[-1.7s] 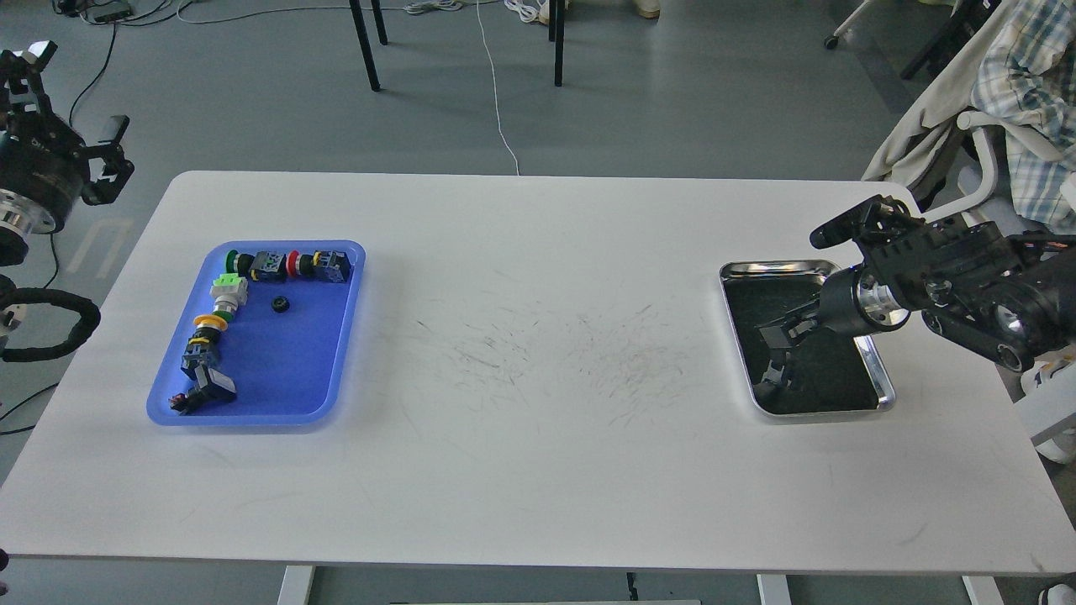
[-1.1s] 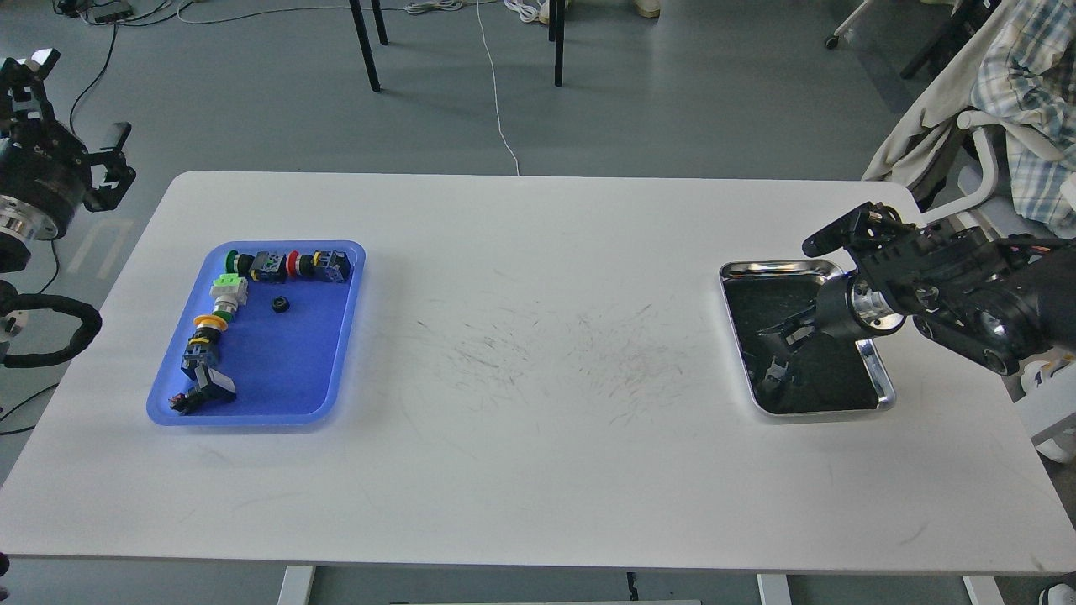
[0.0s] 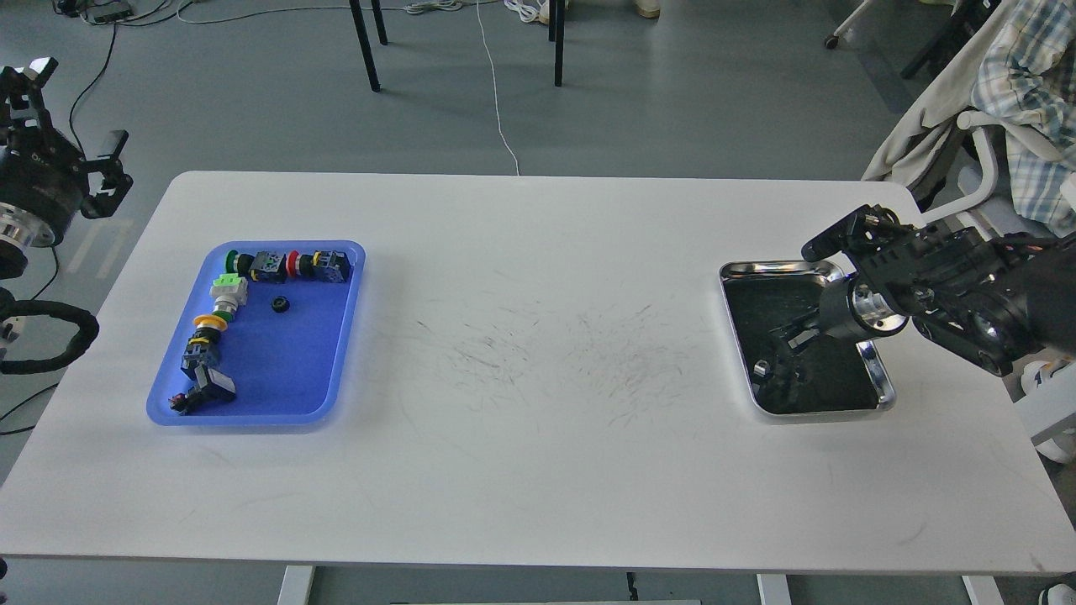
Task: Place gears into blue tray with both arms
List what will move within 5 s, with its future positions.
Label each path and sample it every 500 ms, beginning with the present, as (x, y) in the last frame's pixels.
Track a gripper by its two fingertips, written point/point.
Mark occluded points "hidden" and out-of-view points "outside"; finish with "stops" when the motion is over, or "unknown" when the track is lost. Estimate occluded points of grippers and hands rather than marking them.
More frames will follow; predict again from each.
small black gear: (775, 336) (775, 336) (775, 336) (775, 333) (775, 330) (721, 255) (588, 204) (510, 210) (481, 238) (485, 302) (492, 352)
robot's left gripper: (52, 66)/(119, 130) (54, 68)/(121, 131) (53, 67)/(120, 131) (52, 68)/(120, 132) (51, 68)/(119, 132) (33, 63)/(102, 128) outside/(58, 122) outside/(29, 126) outside/(15, 125) outside/(8, 123) outside/(3, 127)
robot's right gripper: (779, 341)/(798, 329) (781, 342)/(801, 329) (783, 342)/(799, 332) (784, 340)/(791, 335) (786, 331)/(787, 331) (741, 268)/(742, 267) (598, 193)/(598, 193) (487, 214)/(488, 214) (493, 246)/(493, 245) (490, 310)/(491, 309) (498, 363)/(498, 362)

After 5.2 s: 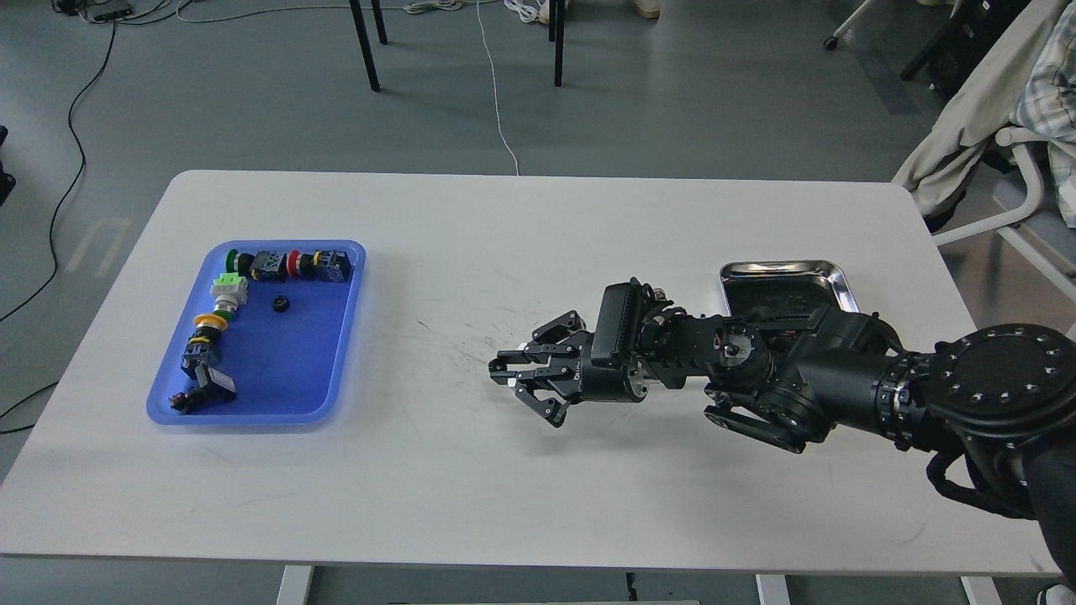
small black gear: (496, 368) (501, 373) (509, 386) stops
robot's left gripper: outside outside outside outside outside outside outside/(34, 147) (35, 82)/(81, 155) (202, 149)/(205, 208) (256, 234)/(233, 270) (291, 293)/(254, 300)
robot's right gripper: (502, 373)/(502, 372) (507, 380)/(507, 378) (513, 389)/(514, 386) (513, 407)/(521, 383) (511, 414)/(525, 373) (477, 273)/(512, 235) (594, 121)/(642, 114) (792, 58)/(830, 90) (902, 119)/(919, 170) (925, 144)/(926, 201) (943, 146)/(934, 205)

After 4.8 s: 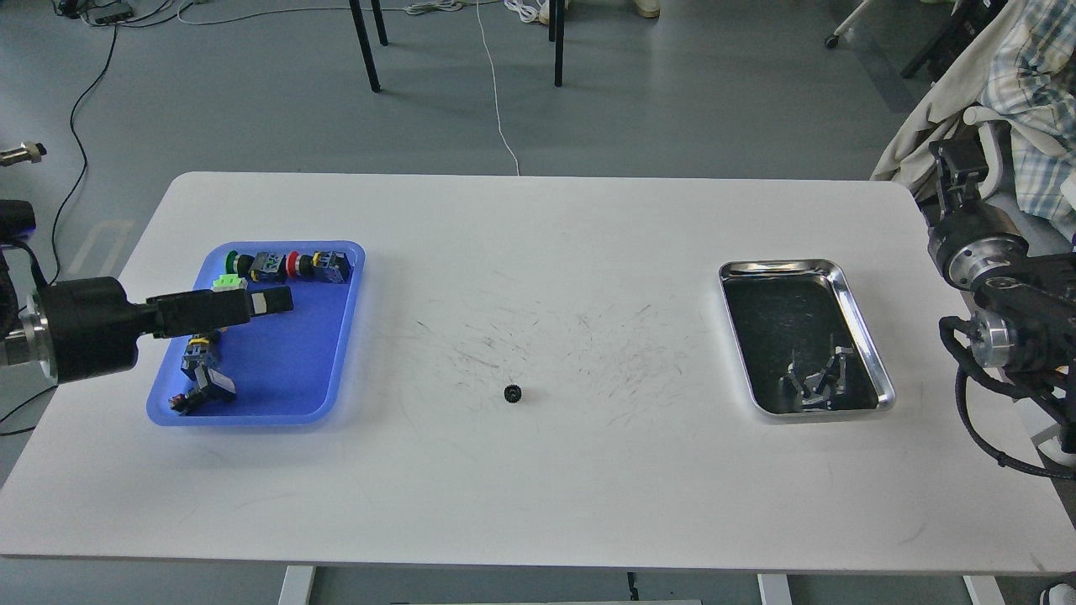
robot's left gripper: (291, 292)/(254, 300) (303, 321)/(263, 311) (396, 382)/(362, 333) (483, 396)/(453, 341) (527, 402)/(498, 355) (547, 403)/(520, 356) (531, 413)/(508, 367) (531, 403)/(514, 369) (532, 405)/(517, 376) (529, 401)/(518, 382) (525, 396)/(520, 387)
robot's right gripper: (943, 146)/(934, 205) (958, 153)/(944, 213) (972, 148)/(954, 209) (980, 145)/(959, 206) (992, 154)/(961, 214) (1002, 156)/(968, 216) (1000, 161)/(967, 221) (995, 167)/(964, 227) stops

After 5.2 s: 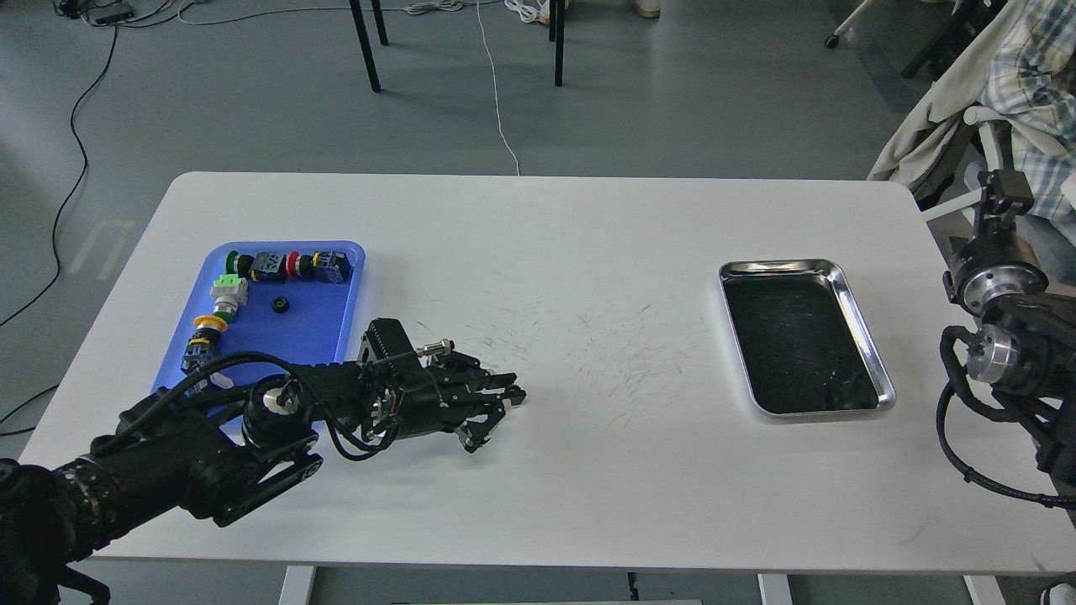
small black gear: (513, 392) (499, 376) (362, 302) (262, 321) (259, 341) (266, 341) (277, 343) (274, 344) stops
robot's left gripper: (523, 394)/(520, 389) (504, 374)/(501, 369) (373, 302)/(370, 296) (271, 319)/(266, 314) (269, 340)/(264, 335) (274, 341)/(269, 335) (293, 342)/(285, 333) (282, 341)/(268, 327) (281, 329)/(253, 307) (255, 245)/(206, 234) (217, 150)/(171, 173)

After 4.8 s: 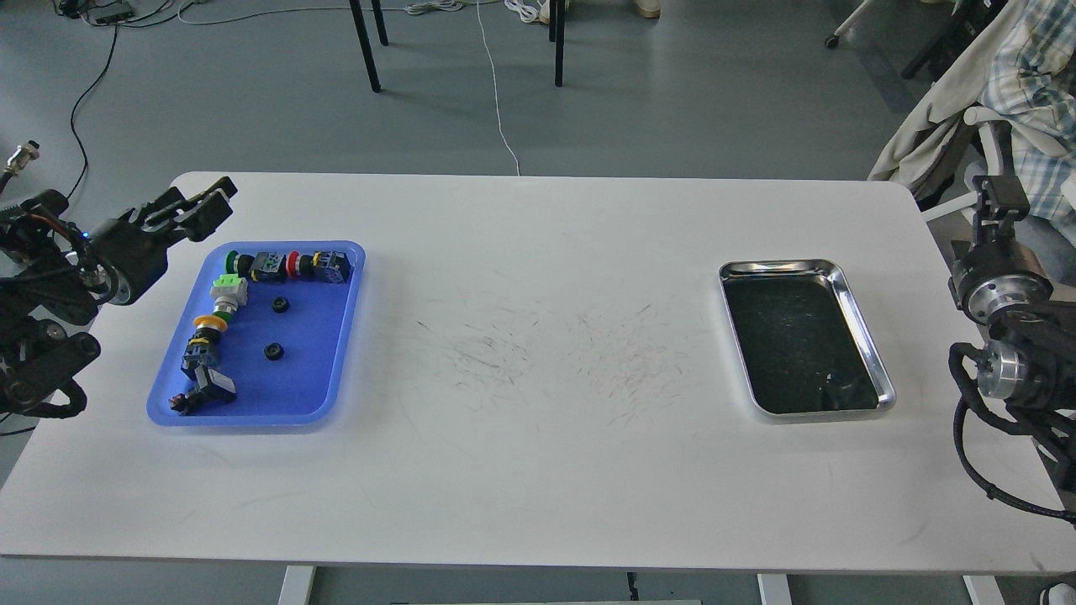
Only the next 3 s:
robot's left gripper: (233, 183)/(182, 195) (196, 104)/(160, 139) (185, 69)/(177, 124) (165, 39)/(187, 106) (174, 45)/(217, 113) (226, 97)/(258, 163) (261, 95)/(297, 161)
robot's right gripper: (986, 180)/(963, 240) (989, 170)/(965, 230) (990, 156)/(964, 218) (1018, 116)/(979, 181) (1029, 77)/(980, 146) (1007, 72)/(958, 141) (1008, 58)/(957, 129)

